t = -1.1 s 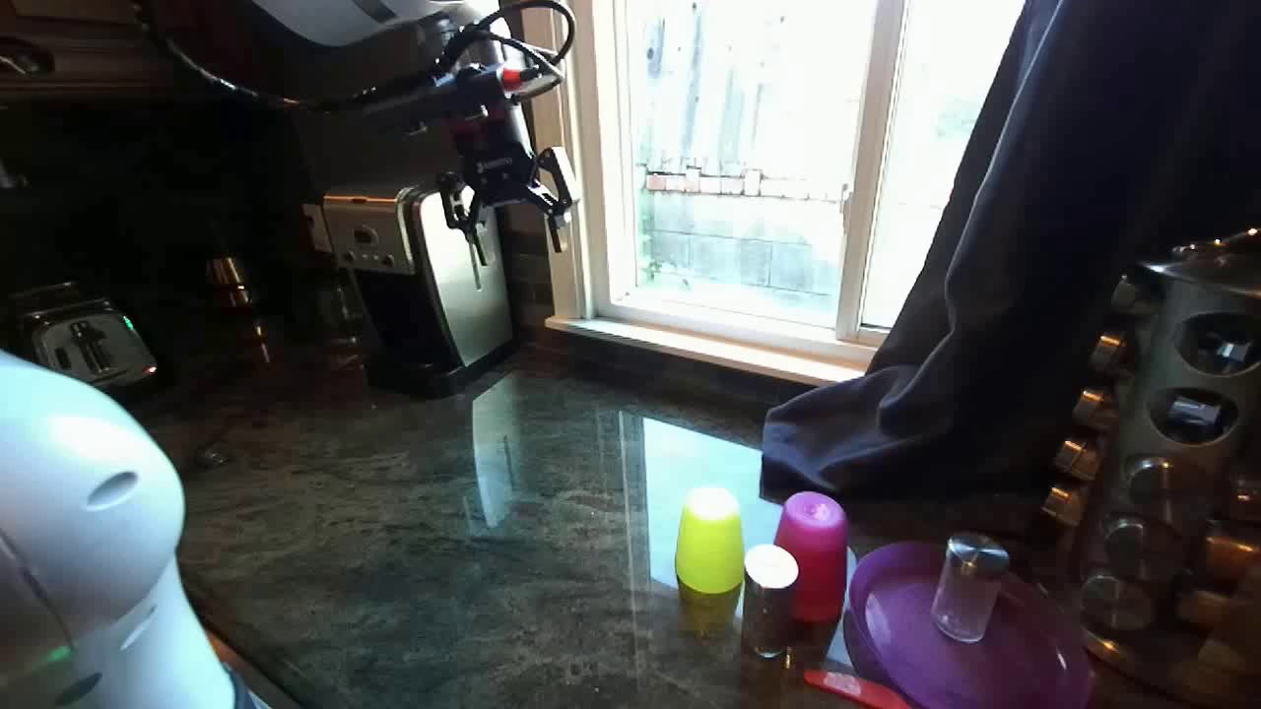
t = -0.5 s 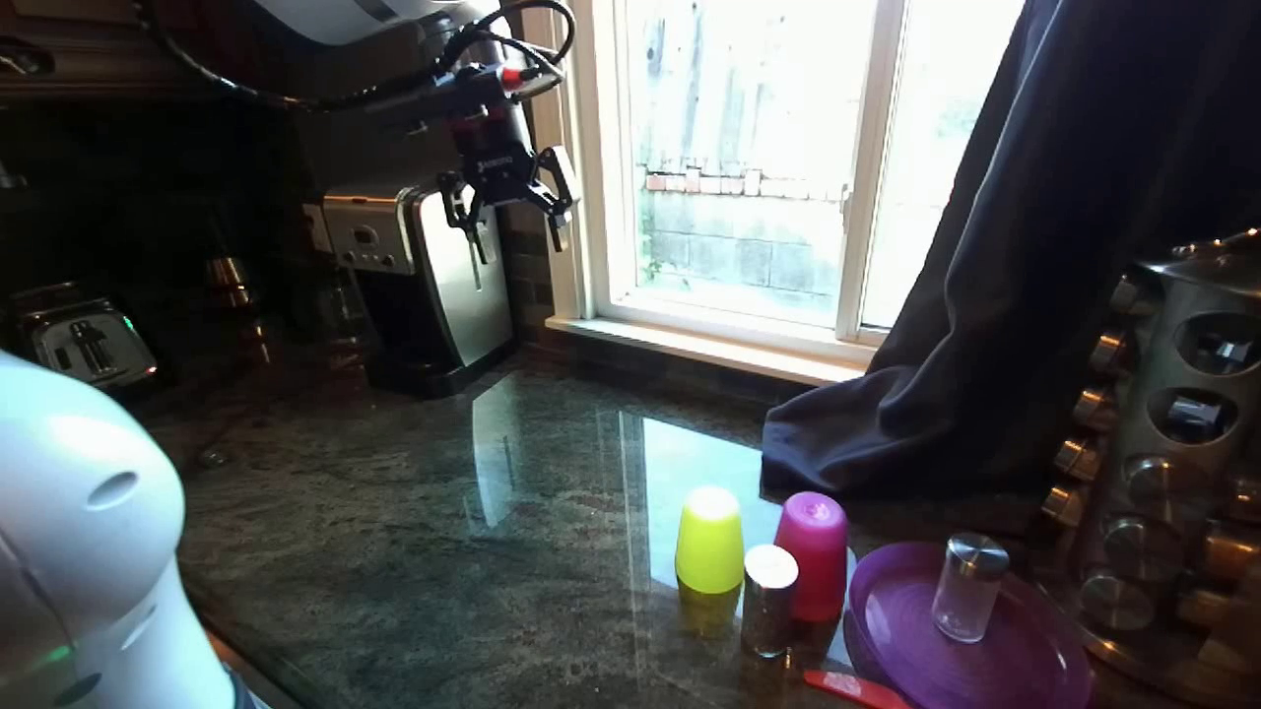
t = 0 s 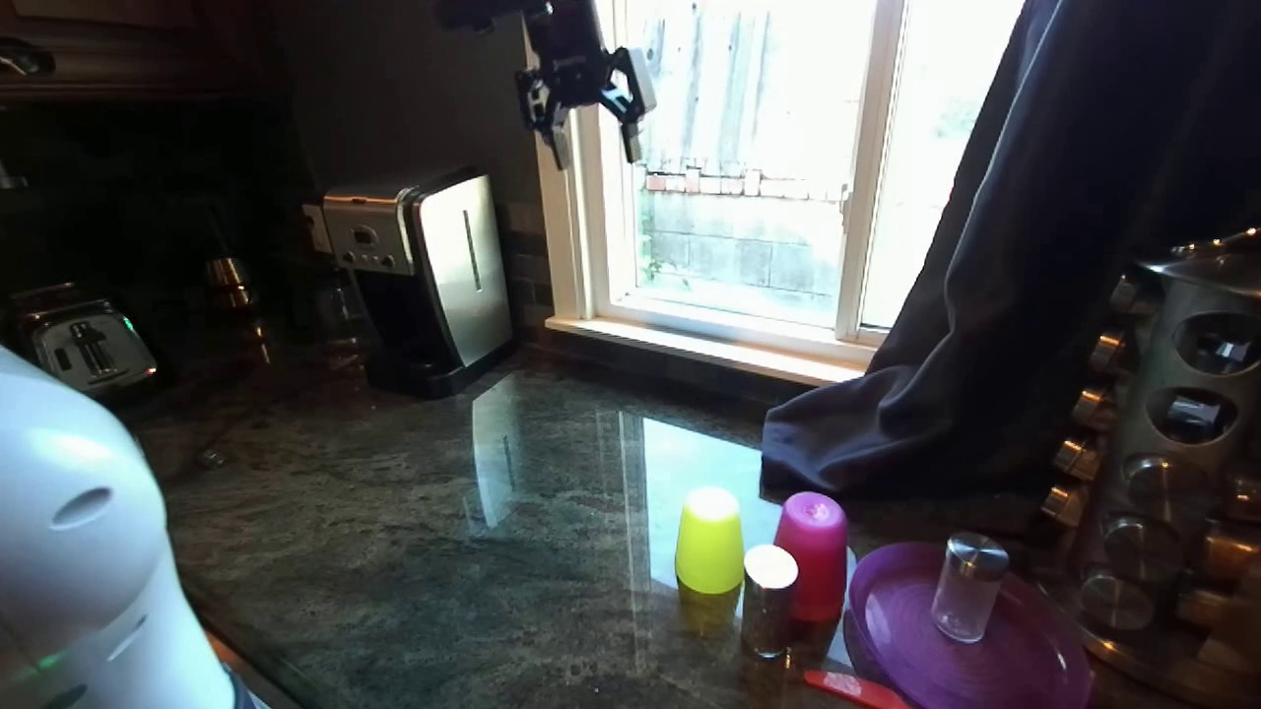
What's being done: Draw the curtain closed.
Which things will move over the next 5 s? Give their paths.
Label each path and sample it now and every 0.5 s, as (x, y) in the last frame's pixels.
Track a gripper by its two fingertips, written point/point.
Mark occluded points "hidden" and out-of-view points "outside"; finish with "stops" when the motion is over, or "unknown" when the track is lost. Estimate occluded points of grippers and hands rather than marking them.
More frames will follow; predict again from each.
dark purple curtain: (1054, 246) (1054, 246) (1054, 246) (1054, 246) (1054, 246) (1054, 246) (1054, 246) (1053, 246) (1040, 241) (1012, 234) (974, 231)
black robot gripper: (562, 169)/(633, 162) (697, 14)/(761, 0) outside outside outside outside outside outside outside outside outside

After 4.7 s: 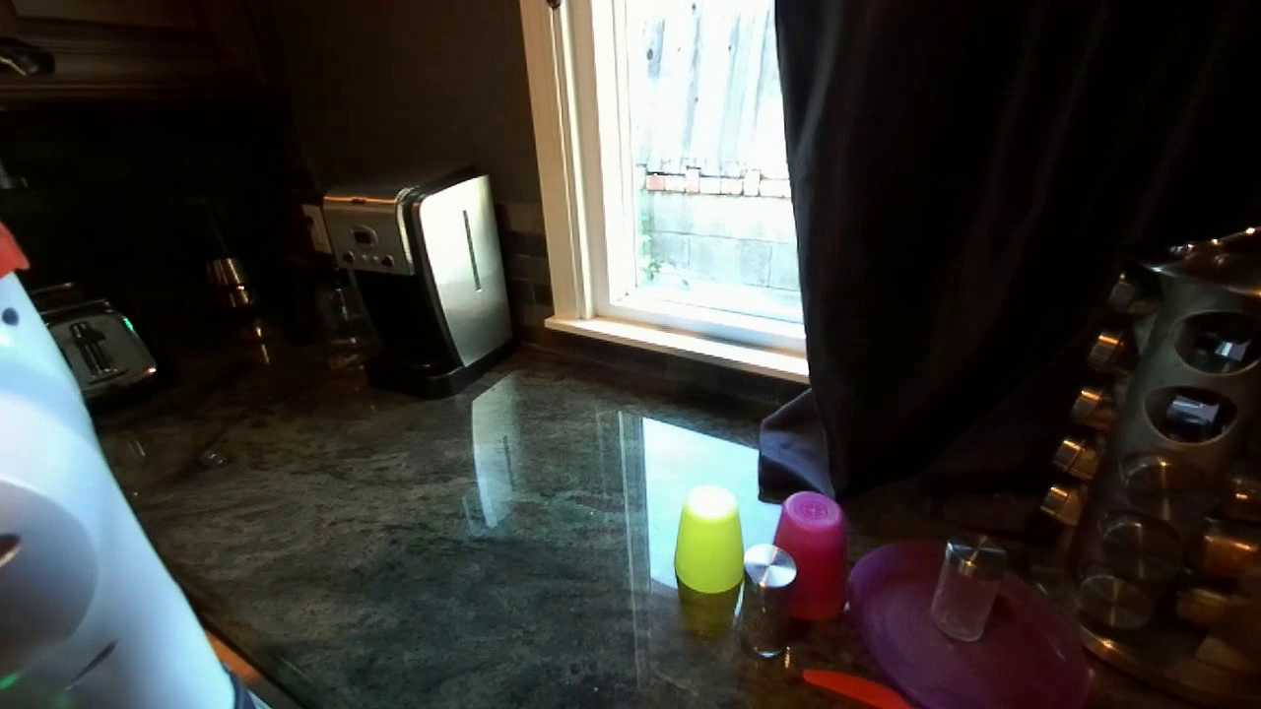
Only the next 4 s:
dark purple curtain: (995, 232) (956, 230) (929, 228) (905, 225) (860, 226) (846, 228) (859, 230) stops

